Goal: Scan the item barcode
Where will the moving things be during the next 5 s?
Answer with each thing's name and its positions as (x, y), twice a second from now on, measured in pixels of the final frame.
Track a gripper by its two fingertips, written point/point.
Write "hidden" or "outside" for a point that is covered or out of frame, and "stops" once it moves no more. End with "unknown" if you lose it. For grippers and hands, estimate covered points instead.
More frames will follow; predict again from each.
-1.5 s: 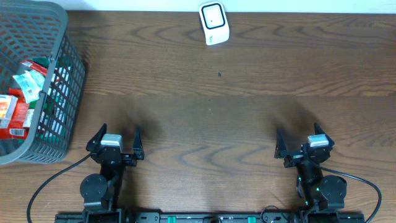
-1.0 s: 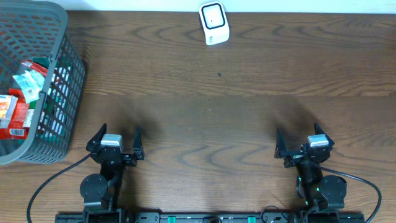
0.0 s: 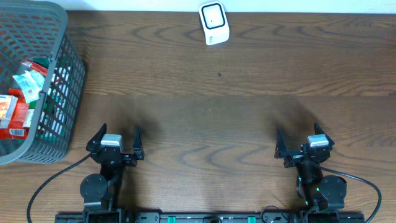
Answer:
robot's left gripper: (107, 125)/(138, 127) (107, 125)/(138, 127) (107, 125)/(138, 127) (107, 125)/(138, 127) (107, 125)/(138, 127) (107, 125)/(138, 127) (107, 125)/(138, 127) (107, 125)/(138, 127) (113, 128)/(142, 131) (78, 121)/(118, 125) (65, 121)/(107, 120)
robot's right gripper: (279, 129)/(312, 124) (279, 129)/(312, 124) (279, 129)/(312, 124) (279, 129)/(312, 124) (279, 129)/(312, 124) (279, 129)/(312, 124) (279, 129)/(312, 124) (279, 129)/(312, 124) (280, 129)/(313, 124) (278, 128)/(310, 123) (299, 118)/(340, 111)

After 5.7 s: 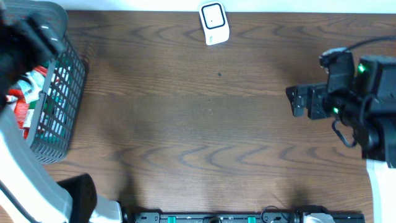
robot's left gripper: (14, 53)/(53, 30) outside outside outside/(16, 81) outside/(17, 71) outside/(21, 69) (3, 101)/(36, 88) (27, 115)/(56, 103) (23, 120)/(53, 108) (25, 123)/(54, 111) (29, 120)/(49, 112)
robot's right gripper: (288, 89)/(325, 84) (278, 81)/(311, 79) (274, 82)/(306, 82) stops

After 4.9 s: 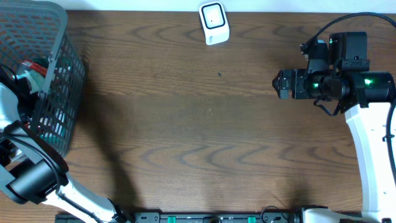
green-lidded jar: hidden hidden hidden hidden hidden (157, 58) (218, 95) (231, 109) stops
robot's left gripper: (29, 120)/(50, 112) (28, 120)/(49, 112) (32, 122)/(50, 115) outside/(11, 79) outside/(26, 20) (158, 58)/(181, 59) (216, 101)/(234, 106) (219, 106)/(241, 113) (217, 105)/(243, 113) (220, 97)/(247, 104) (163, 57)/(196, 61)

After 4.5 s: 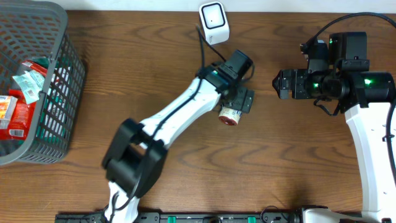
robot's left gripper: (220, 97)/(247, 104) (163, 57)/(196, 61) (7, 55)/(44, 34) outside/(2, 66) outside/(13, 75) (7, 94)/(24, 79) (16, 99)/(32, 84) (21, 97)/(36, 82) (23, 97)/(39, 81) (17, 91)/(35, 73) (26, 96)/(42, 80)

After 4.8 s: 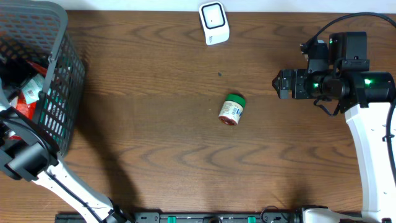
mint-green packet: (30, 85) (19, 74) (8, 62) (42, 53) (140, 67) (199, 99) (208, 110) (211, 118) stops
robot's left gripper: (18, 91)/(36, 73) (32, 92)/(38, 86) (15, 74)/(19, 70) outside/(4, 51) (146, 69)/(152, 68) (196, 104)/(201, 104) (202, 111)/(207, 112) (202, 119)/(210, 118) (198, 114)/(205, 114) (204, 119)/(207, 119) (205, 117)/(207, 118)

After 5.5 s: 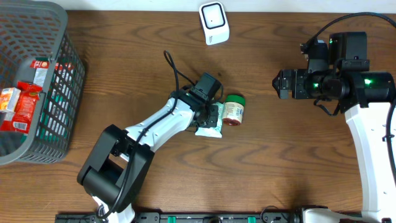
robot's left gripper: (206, 120)/(208, 120) (204, 121)/(206, 121) (204, 121)/(207, 121) (214, 126)/(217, 127) (214, 132)/(217, 133) (196, 95)/(209, 98) (25, 43)/(54, 30) outside outside/(10, 71) (1, 104)/(15, 82) outside/(11, 78)

